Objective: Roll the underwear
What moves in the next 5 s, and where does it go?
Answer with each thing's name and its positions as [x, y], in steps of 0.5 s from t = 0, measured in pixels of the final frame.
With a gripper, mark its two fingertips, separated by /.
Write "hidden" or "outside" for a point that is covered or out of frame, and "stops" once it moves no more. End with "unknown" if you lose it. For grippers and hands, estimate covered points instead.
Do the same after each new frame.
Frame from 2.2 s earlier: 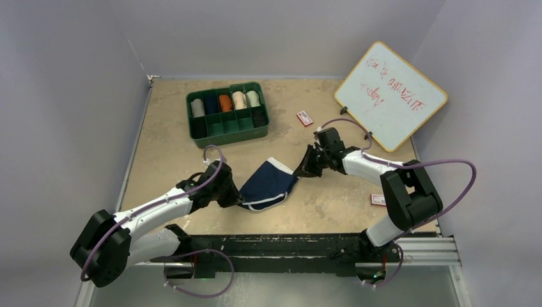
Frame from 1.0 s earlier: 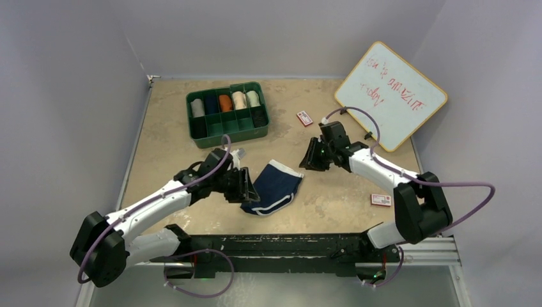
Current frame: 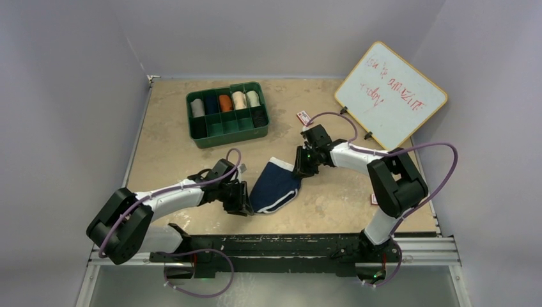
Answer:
robot's left gripper: [248, 213]/[253, 213] [251, 195]/[258, 195] [250, 196]/[258, 195] [258, 208]/[265, 207] [263, 208]/[271, 208] [252, 199]/[261, 199] [250, 196]/[258, 195] [243, 189]/[251, 187] [241, 188]/[249, 185] [238, 181]/[245, 178] [238, 181]/[244, 178]
robot's right gripper: [293, 175]/[296, 176] [293, 166]/[304, 168] [294, 179]/[304, 182] [299, 173]/[305, 175] [300, 173]/[310, 176] [301, 178]/[306, 180] [301, 177]/[301, 177] [291, 167]/[291, 167] [279, 167]/[279, 167] [270, 170]/[270, 170] [267, 171]/[267, 171]

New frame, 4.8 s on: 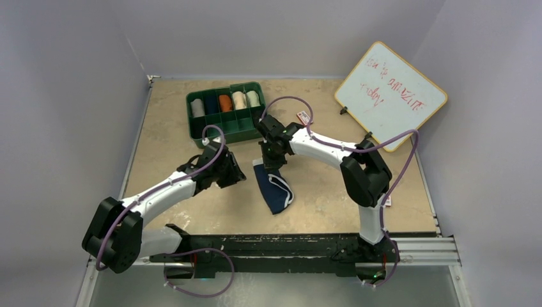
robot's left gripper: [237, 180]/[245, 177] [244, 179]/[249, 176] [248, 176]/[252, 175] [251, 174]/[253, 173] [251, 175]/[253, 174] [247, 175]/[249, 174] [240, 173]/[244, 171] [249, 158]/[254, 156] [260, 156]/[264, 155] [255, 164]/[258, 164] [252, 165]/[255, 164]
robot's right gripper: [267, 171]/[267, 171] [263, 172]/[263, 172] [263, 172]/[263, 172] [259, 173]/[259, 173] [256, 174]/[256, 174] [255, 180]/[256, 180] [252, 177]/[257, 177] [264, 183]/[265, 183] [266, 184]/[266, 184] [265, 188]/[265, 188] [265, 190]/[265, 190]

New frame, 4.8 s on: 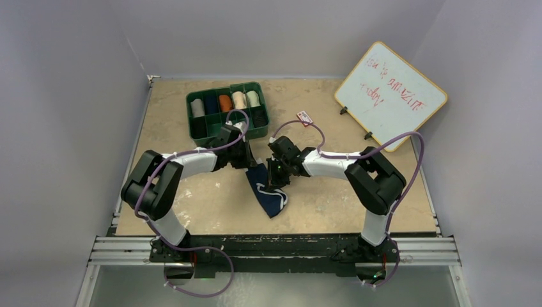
navy underwear with white trim: [267, 188] [267, 188] [268, 188] [276, 186] [284, 184] stops
robot's left gripper: [253, 164]/[256, 164] [252, 165]/[255, 164] [252, 165]/[255, 164] [248, 159]/[255, 158] [245, 133]/[256, 133] [274, 140]/[284, 143] [272, 151]/[282, 154] [270, 157]/[279, 160] [266, 162]/[276, 164] [262, 176]/[271, 177] [264, 197]/[273, 197]
robot's right gripper: [265, 190]/[265, 190] [265, 183]/[266, 183] [281, 204]/[281, 204] [294, 196]/[294, 196] [296, 178]/[302, 178] [280, 208]/[296, 207] [275, 206]/[293, 206] [275, 200]/[291, 203] [280, 191]/[296, 196] [286, 182]/[302, 189] [287, 170]/[305, 176]

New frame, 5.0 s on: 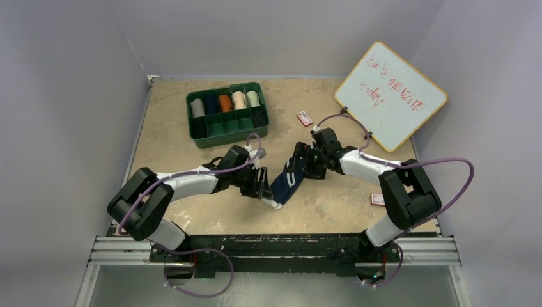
navy underwear with white trim: [287, 182] [286, 181] [284, 180] [284, 179] [284, 179] [284, 179] [284, 179] [284, 179] [283, 179] [280, 180] [274, 181]
robot's left gripper: [264, 196]/[273, 197] [266, 179]/[277, 180] [268, 194]/[278, 194] [260, 192]/[271, 192] [258, 190]/[269, 189] [257, 189]/[268, 188] [263, 195]/[273, 194] [268, 197]/[276, 197] [270, 198]/[273, 197] [266, 197]/[267, 197] [259, 198]/[260, 198]
robot's right gripper: [288, 171]/[306, 176] [297, 170]/[315, 176] [283, 155]/[297, 159] [296, 172]/[313, 177] [284, 195]/[296, 200] [284, 198]/[291, 202] [286, 202]/[287, 202] [286, 203]/[286, 203] [285, 202]/[286, 202] [287, 186]/[294, 185] [275, 195]/[278, 181]

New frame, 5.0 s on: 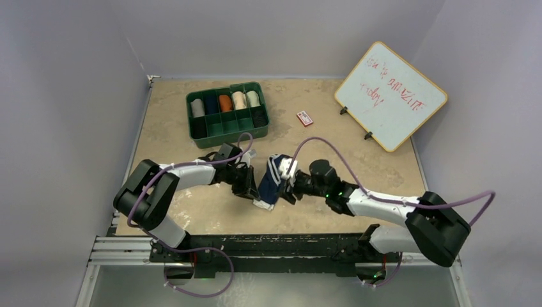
robot's right gripper: [275, 192]/[280, 179] [268, 214]/[266, 202] [267, 207]/[267, 202] [267, 207]/[266, 201] [266, 210]/[265, 205] [265, 206]/[265, 206] [264, 207]/[264, 207] [263, 208]/[263, 208] [265, 210]/[264, 200] [262, 202]/[262, 202] [259, 207]/[259, 207]

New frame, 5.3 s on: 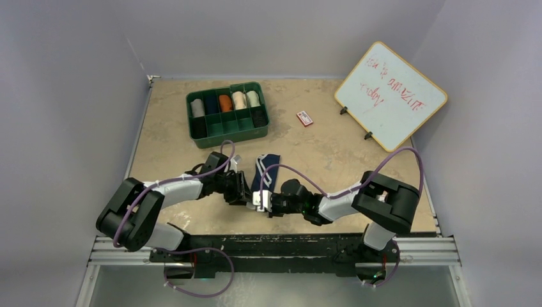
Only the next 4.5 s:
robot's left gripper: [251, 202]/[256, 201] [254, 202]/[254, 202] [252, 202]/[253, 201] [243, 200]/[250, 197] [240, 197]/[247, 194] [242, 203]/[248, 200] [245, 204]/[252, 203] [247, 201]/[254, 198] [245, 208]/[253, 208] [253, 201]/[257, 202]

